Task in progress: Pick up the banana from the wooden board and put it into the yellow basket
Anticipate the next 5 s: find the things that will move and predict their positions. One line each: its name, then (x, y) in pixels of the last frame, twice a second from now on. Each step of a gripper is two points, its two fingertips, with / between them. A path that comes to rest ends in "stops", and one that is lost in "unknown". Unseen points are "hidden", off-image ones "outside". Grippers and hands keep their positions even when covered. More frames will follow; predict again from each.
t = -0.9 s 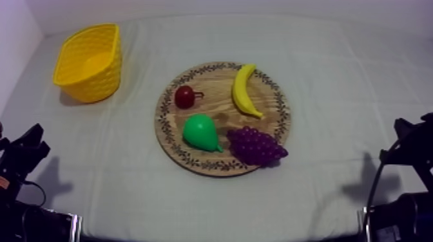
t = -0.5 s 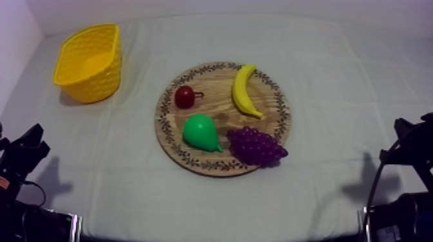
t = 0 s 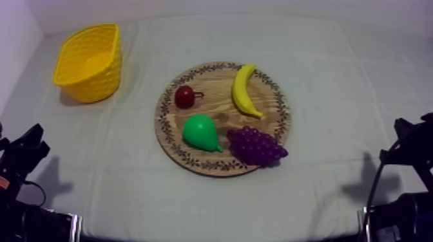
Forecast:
robot's left gripper: (41, 128)/(41, 128) (39, 129)/(42, 128) (38, 129)/(43, 128) (29, 113)/(35, 112) (28, 44)/(32, 43) outside (166, 16)/(171, 17) (205, 49)/(210, 49) (220, 74)/(226, 74) (206, 72)/(240, 74) (209, 73)/(244, 75)

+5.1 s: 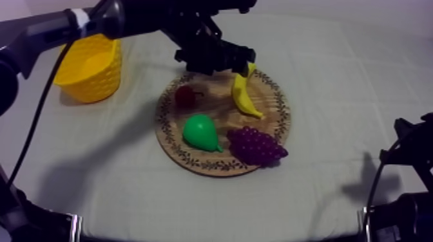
yellow banana: (244, 93) (244, 93) (244, 93) (234, 77) (162, 29) (96, 34) (79, 57) (88, 68) stops
robot's left gripper: (212, 73)/(246, 75) (225, 78)/(257, 80) (230, 90)/(254, 92) (227, 78)/(243, 81) (162, 13)/(178, 12) (78, 30)/(92, 25) (73, 62)/(87, 58) (77, 59)/(96, 54) (80, 49)/(84, 47) (55, 54)/(55, 54) (37, 113)/(37, 113)

